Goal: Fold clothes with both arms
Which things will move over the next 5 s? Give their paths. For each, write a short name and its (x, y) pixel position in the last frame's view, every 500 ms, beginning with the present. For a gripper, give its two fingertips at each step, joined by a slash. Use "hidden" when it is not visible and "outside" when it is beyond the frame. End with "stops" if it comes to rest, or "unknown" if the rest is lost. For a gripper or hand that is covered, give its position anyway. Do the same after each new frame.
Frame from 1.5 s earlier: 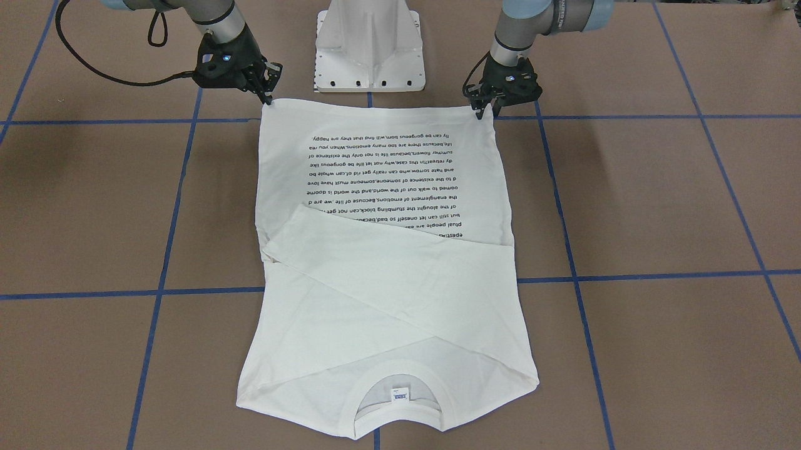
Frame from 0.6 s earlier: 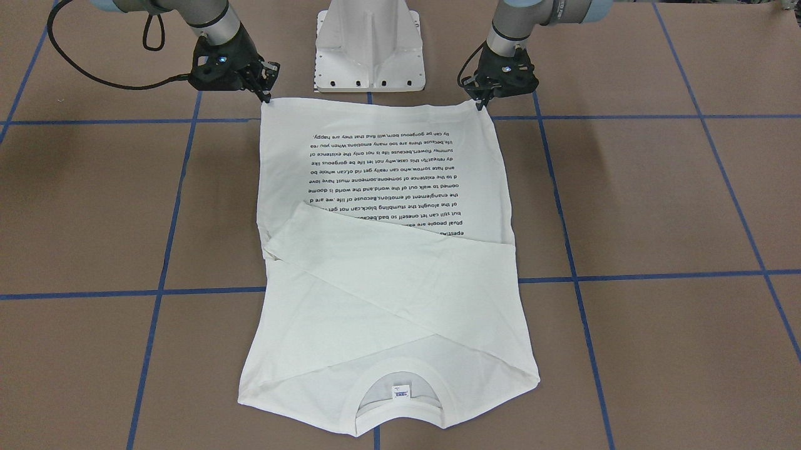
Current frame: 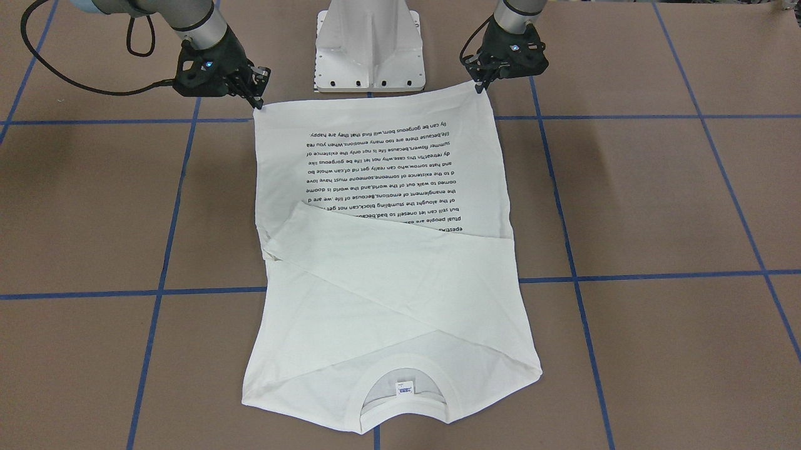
white T-shirt: (389, 262) (390, 270) (390, 278) (390, 286) (392, 301) (393, 318) (394, 324) stops
robot's left gripper: (479, 92)/(478, 92) (487, 99)/(486, 99) (496, 119)/(494, 119) (532, 181)/(531, 181) (538, 260)/(536, 261) (546, 332)/(545, 332) (558, 360)/(557, 361) (547, 372)/(545, 373) (542, 374)/(541, 374) (550, 376)/(549, 377) (550, 376)/(548, 377)
robot's right gripper: (260, 107)/(259, 107) (246, 115)/(245, 115) (238, 125)/(237, 125) (241, 180)/(240, 180) (237, 265)/(236, 264) (236, 309)/(234, 309) (235, 335)/(233, 335) (234, 347)/(233, 347) (247, 349)/(245, 349) (252, 362)/(251, 362) (253, 364)/(252, 363)

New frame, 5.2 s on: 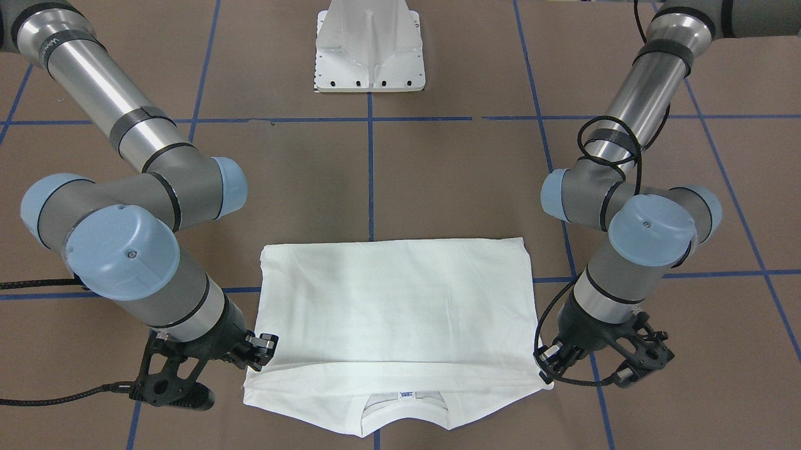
white T-shirt: (396, 329) (396, 329) (396, 329) (396, 329) (396, 329) (396, 329) (352, 299) (307, 269) (273, 231) (252, 185) (249, 169)
robot's left gripper: (551, 375)/(546, 378) (568, 364)/(531, 382) (569, 357)/(529, 376) (572, 351)/(532, 370) (576, 353)/(536, 372) (576, 353)/(537, 372) (575, 353)/(535, 371) (572, 352)/(532, 369) (574, 342)/(534, 358) (576, 334)/(536, 349) (571, 331)/(530, 344)
robot's right gripper: (257, 364)/(249, 364) (279, 357)/(230, 353) (273, 294)/(224, 294) (287, 260)/(244, 262) (290, 256)/(257, 258) (273, 259)/(272, 259) (249, 246)/(248, 246) (196, 199)/(195, 199) (184, 122)/(183, 122) (200, 65)/(199, 65) (230, 37)/(229, 37)

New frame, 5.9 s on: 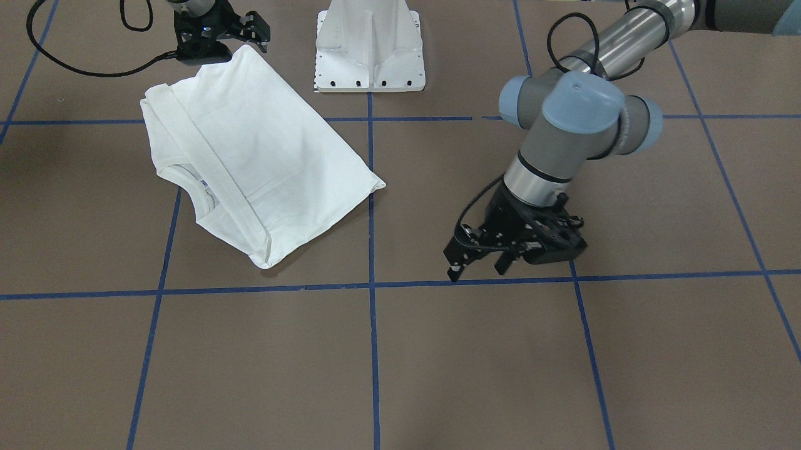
white T-shirt: (252, 157) (252, 157) (252, 157) (252, 157) (252, 157) (259, 164) (269, 173) (296, 199) (336, 237) (348, 259) (344, 268)
robot's left gripper: (485, 262)/(441, 267) (410, 196)/(372, 202) (391, 175)/(357, 182) (383, 177)/(352, 185) (380, 182)/(356, 188) (372, 185)/(361, 188) (376, 198)/(373, 199) (415, 239)/(412, 240) (458, 296)/(455, 297) (442, 341)/(440, 341) (425, 360)/(423, 361)
robot's right gripper: (266, 55)/(225, 59) (260, 73)/(216, 80) (250, 77)/(206, 84) (249, 77)/(205, 84) (249, 78)/(204, 85) (246, 80)/(202, 86) (246, 82)/(201, 88) (246, 86)/(201, 91) (253, 89)/(208, 94) stops

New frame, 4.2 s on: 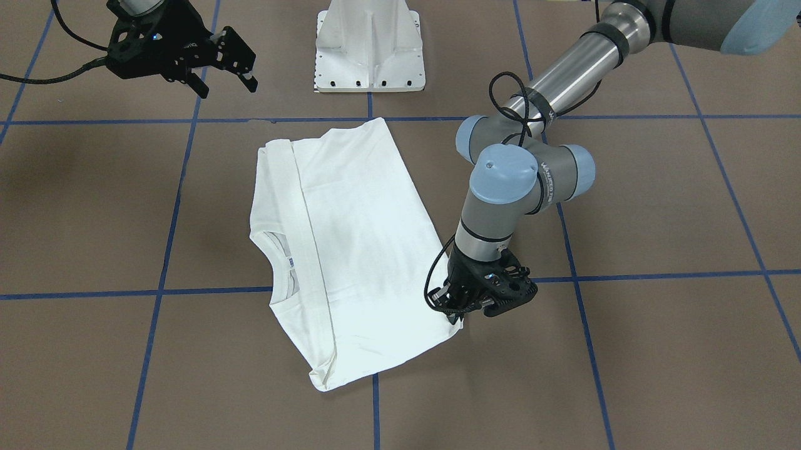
white T-shirt: (350, 251) (346, 263) (345, 269) stops
robot's left gripper: (455, 317)/(453, 318) (432, 349)/(430, 350) (423, 364)/(421, 364) (422, 368)/(418, 368) (452, 367)/(408, 373) (485, 325)/(440, 329) (478, 255)/(432, 255) (463, 208)/(417, 203) (468, 199)/(424, 196) (483, 190)/(440, 189) (484, 189)/(440, 189)
robot's right gripper: (254, 90)/(209, 96) (255, 90)/(210, 96) (257, 89)/(212, 96) (258, 90)/(212, 97) (262, 101)/(216, 107) (282, 128)/(236, 132) (309, 154)/(264, 157) (327, 173)/(284, 176) (318, 169)/(276, 171) stops

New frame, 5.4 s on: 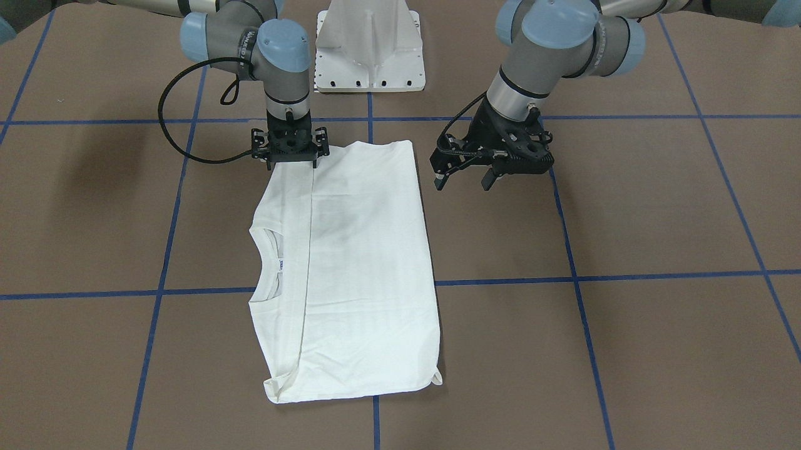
robot's right gripper: (312, 166)/(271, 168) (304, 169)/(263, 171) (286, 171)/(245, 173) (261, 166)/(218, 168) (260, 164)/(216, 168) (283, 151)/(242, 157) (291, 150)/(250, 158) (290, 153)/(250, 161) (284, 157)/(244, 165) (255, 167)/(212, 174) (236, 167)/(192, 174)

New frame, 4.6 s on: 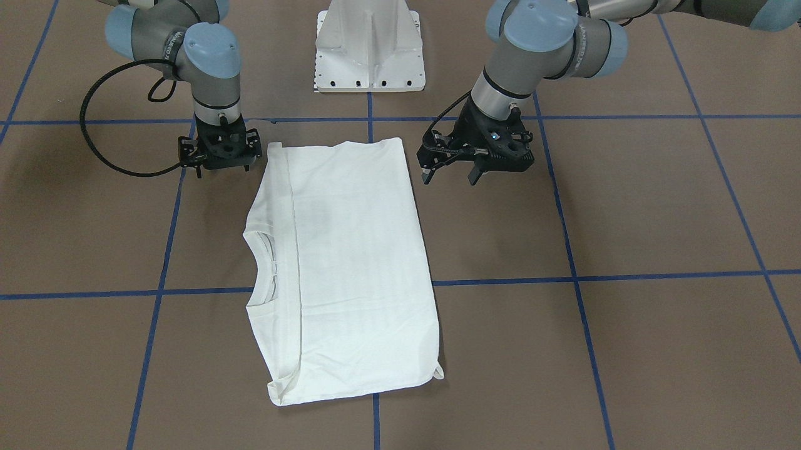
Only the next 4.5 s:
robot's left gripper: (469, 183)/(426, 182) (467, 182)/(424, 181) (467, 182)/(424, 180) (467, 180)/(424, 178) (468, 180)/(425, 178) (466, 180)/(423, 178) (465, 179)/(422, 177) (465, 179)/(422, 177) (462, 176)/(418, 174) (456, 173)/(412, 170)
robot's right gripper: (246, 169)/(203, 175) (239, 166)/(195, 174) (278, 178)/(234, 188) (296, 191)/(253, 201) (298, 203)/(255, 212) (295, 208)/(253, 216) (291, 211)/(248, 219) (282, 215)/(239, 222) (254, 223)/(209, 231) (238, 220)/(191, 229)

